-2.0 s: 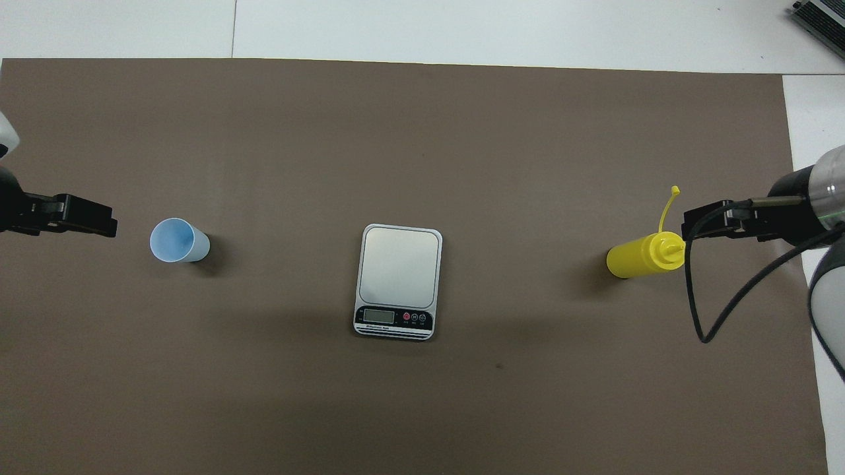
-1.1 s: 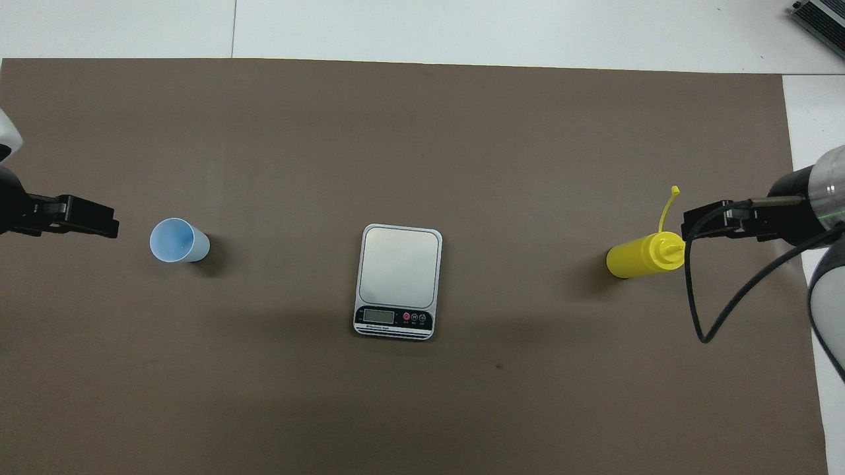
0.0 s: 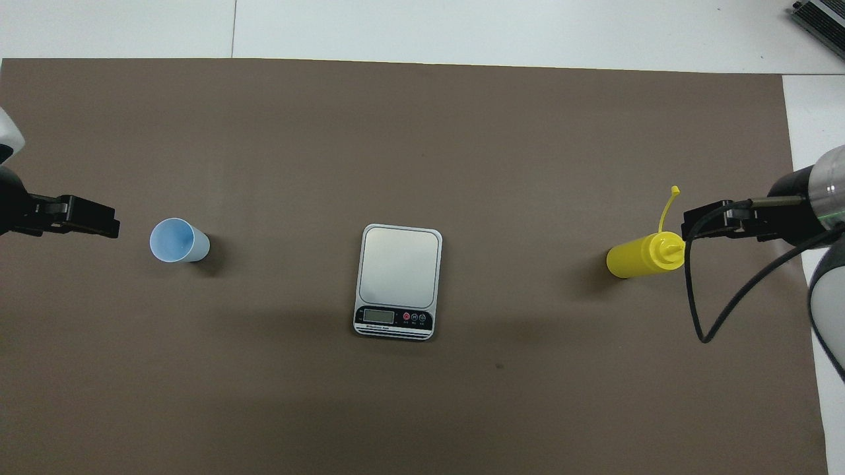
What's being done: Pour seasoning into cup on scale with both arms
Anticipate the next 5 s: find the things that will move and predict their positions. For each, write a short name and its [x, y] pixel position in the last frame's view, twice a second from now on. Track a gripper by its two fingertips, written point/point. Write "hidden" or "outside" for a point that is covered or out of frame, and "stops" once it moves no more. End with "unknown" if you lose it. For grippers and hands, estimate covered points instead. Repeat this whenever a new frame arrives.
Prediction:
blue plastic cup: [180, 241] [180, 241] [180, 241] [180, 241] [180, 241] [175, 231] [191, 212] [274, 222] [360, 255] [383, 263] [392, 264]
robot's left gripper: [109, 227]/[37, 226] [119, 220]/[54, 224] [152, 220]/[98, 231] [162, 235]/[113, 249] [167, 242]/[139, 250] [158, 241]/[156, 241] [153, 209]/[151, 210] [263, 227]/[260, 227] [350, 261]/[347, 261] [370, 264]/[368, 264] [373, 263]/[371, 263]

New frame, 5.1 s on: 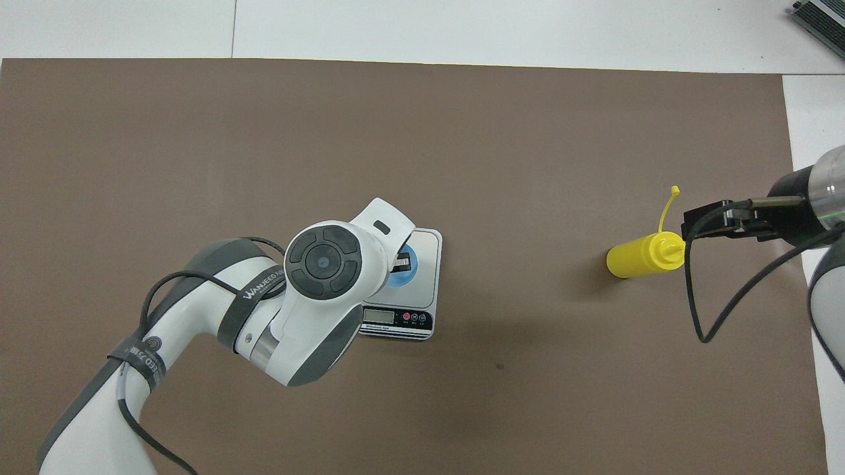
robot's left gripper: [374, 264]/[372, 264] [386, 259]/[361, 263] [350, 230]/[296, 238] [248, 223]/[186, 225] [147, 225]/[78, 222] [100, 209]/[24, 208] [105, 204]/[30, 204] stops
robot's right gripper: [757, 232]/[686, 231] [757, 232]/[686, 231] [757, 232]/[686, 231] [757, 232]/[686, 231] [757, 232]/[686, 231] [757, 232]/[686, 231] [784, 236]/[713, 232] [810, 232]/[740, 212] [806, 238]/[759, 194] [751, 234]/[719, 188] [693, 239]/[677, 191]

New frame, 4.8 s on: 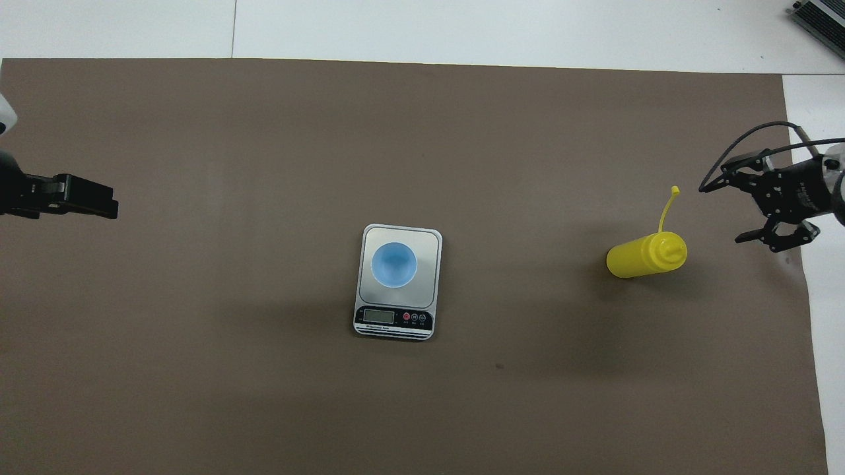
yellow squeeze bottle: [647, 255] [647, 255] [647, 255] [647, 256] [609, 237] [551, 226] [494, 215] [479, 208] [487, 210] [488, 210] [479, 203]
robot's right gripper: [712, 235]/[691, 187] [685, 259]/[671, 211] [665, 281]/[651, 234] [636, 269]/[625, 238] [611, 251]/[603, 223] [559, 239]/[553, 213] [512, 226]/[508, 199] [499, 208]/[490, 182] [495, 217]/[482, 192] [473, 238]/[457, 216] [484, 218]/[467, 196]

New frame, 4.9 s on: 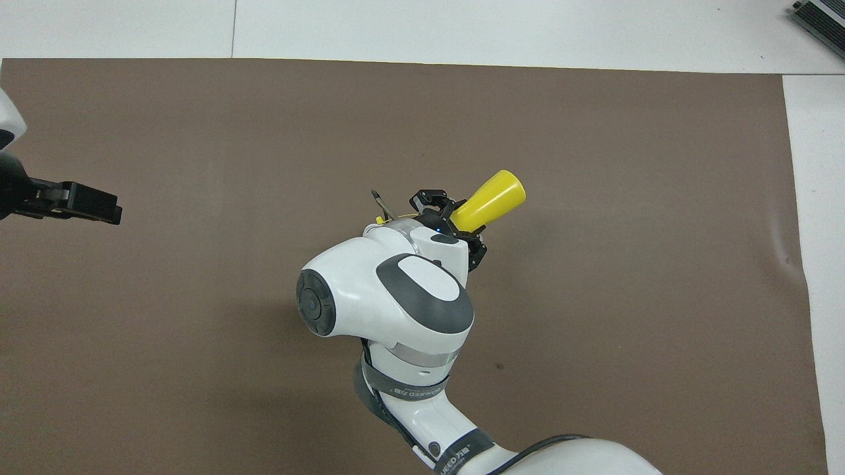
yellow squeeze bottle: [479, 207] [478, 193] [479, 189] [479, 186] [476, 183] [470, 185] [466, 191] [465, 192] [476, 188] [510, 180] [527, 173]
robot's right gripper: [483, 224]/[466, 201] [482, 208]/[463, 187] [487, 204]/[468, 183] [483, 199]/[464, 178] [479, 197]/[460, 175] [473, 201]/[455, 179] [470, 208]/[452, 186] [470, 210]/[452, 188] [471, 200]/[453, 177] [509, 196]/[500, 167] [519, 198]/[519, 167]

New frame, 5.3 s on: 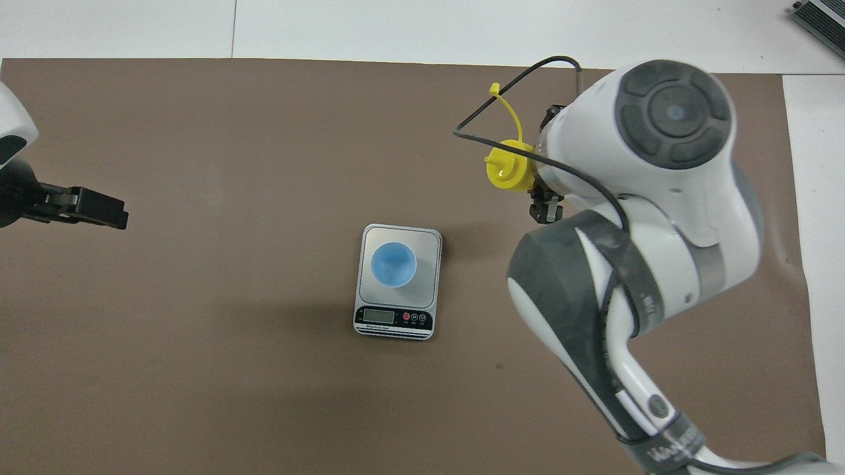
yellow squeeze bottle: [518, 166] [562, 162] [593, 172] [640, 204] [674, 246] [696, 268] [697, 267] [704, 264] stops
robot's left gripper: [117, 219]/[45, 214] [118, 220]/[45, 214] [119, 220]/[46, 215] [121, 221]/[49, 215] [123, 222]/[51, 216] [124, 223]/[52, 216] [125, 222]/[53, 216] [126, 221]/[54, 214] [127, 218]/[55, 213] [187, 219]/[115, 217] [160, 217]/[87, 210]
robot's right gripper: [543, 187]/[549, 154] [563, 189]/[571, 156] [580, 193]/[587, 161] [627, 220]/[633, 190] [662, 257]/[665, 228] [694, 283]/[696, 257] [691, 279]/[694, 254] [701, 278]/[706, 245] [743, 279]/[741, 225] [761, 266]/[735, 215] [745, 254]/[698, 221]

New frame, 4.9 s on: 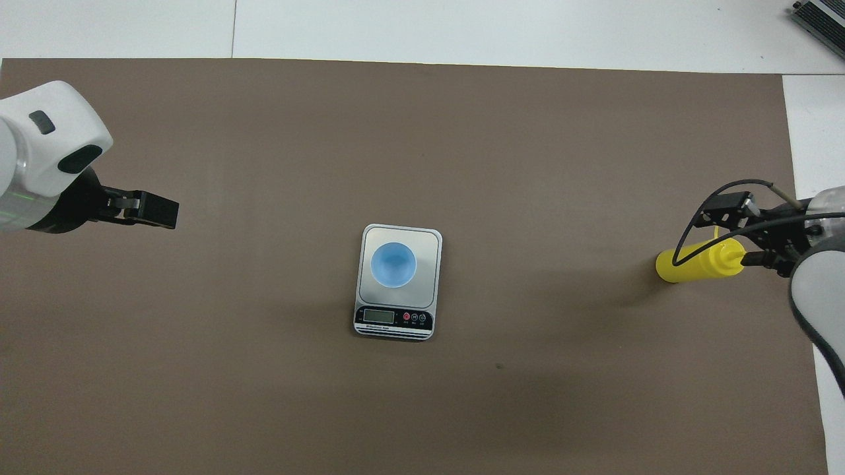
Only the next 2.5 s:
robot's left gripper: [167, 218]/[94, 211] [132, 214]/[59, 206] [124, 214]/[51, 206] [112, 213]/[38, 205] stops
robot's right gripper: [747, 256]/[705, 219] [720, 231]/[661, 215] [726, 195]/[656, 187] [757, 205]/[680, 201] [728, 225]/[657, 221] [741, 227]/[669, 222]

